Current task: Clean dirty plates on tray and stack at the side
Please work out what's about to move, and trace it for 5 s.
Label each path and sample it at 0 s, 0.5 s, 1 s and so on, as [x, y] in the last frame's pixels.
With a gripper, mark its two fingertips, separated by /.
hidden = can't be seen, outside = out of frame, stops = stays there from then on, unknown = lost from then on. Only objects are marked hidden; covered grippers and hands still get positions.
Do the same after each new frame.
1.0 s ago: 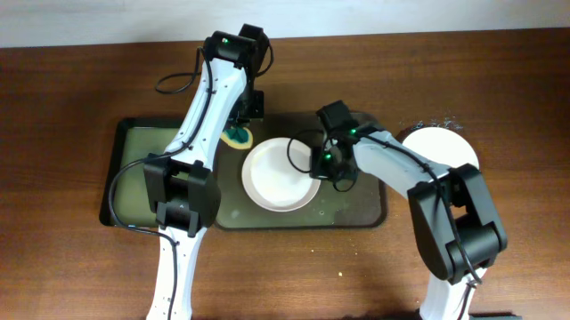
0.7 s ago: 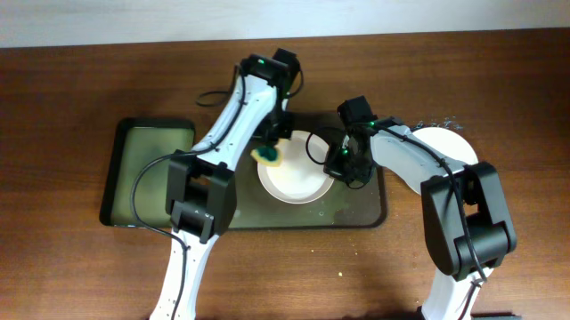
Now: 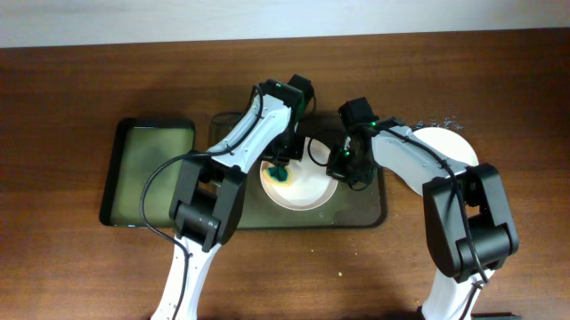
white plate: [299, 173] [301, 176] [305, 173] [306, 172] [306, 166] [310, 157] [321, 148] [325, 146] [355, 153] [447, 153] [439, 162]
green and yellow sponge: [278, 173] [280, 184] [285, 183] [295, 194] [278, 164] [259, 137] [252, 138] [247, 140] [224, 136] [168, 124] [163, 136]
robot's left gripper: [282, 165]/[282, 165] [286, 182]/[286, 182] [294, 178]/[294, 178] [304, 194]/[304, 194] [291, 156]/[291, 156] [254, 130]/[254, 130] [250, 128]/[250, 128] [250, 128]/[250, 128] [234, 126]/[234, 126] [168, 111]/[168, 111] [158, 120]/[158, 120]
robot's right gripper: [337, 178]/[338, 178] [339, 179]/[339, 179] [342, 178]/[343, 178] [343, 177]/[343, 177] [343, 174]/[343, 174] [341, 177]/[341, 177] [354, 155]/[354, 155] [352, 139]/[352, 139] [372, 153]/[372, 153] [486, 177]/[486, 178] [438, 141]/[473, 158]

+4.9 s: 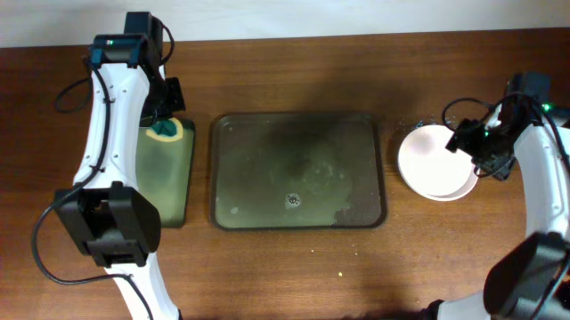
green and yellow sponge: [165, 130] [148, 172] [155, 163] stops
robot's left gripper: [164, 118]/[164, 118] [146, 163]/[152, 162] [106, 96]/[157, 89] [107, 90]/[161, 83] [108, 90]/[161, 84] [108, 90]/[161, 84] [108, 90]/[161, 84] [102, 100]/[157, 95] [108, 185]/[163, 175] [132, 207]/[181, 200] [135, 207]/[183, 200]
robot's right gripper: [447, 147]/[480, 165] [408, 142]/[446, 154] [419, 142]/[465, 155] [456, 185]/[515, 196] [421, 180]/[475, 175] [401, 189]/[447, 186] [396, 194]/[441, 191] stops

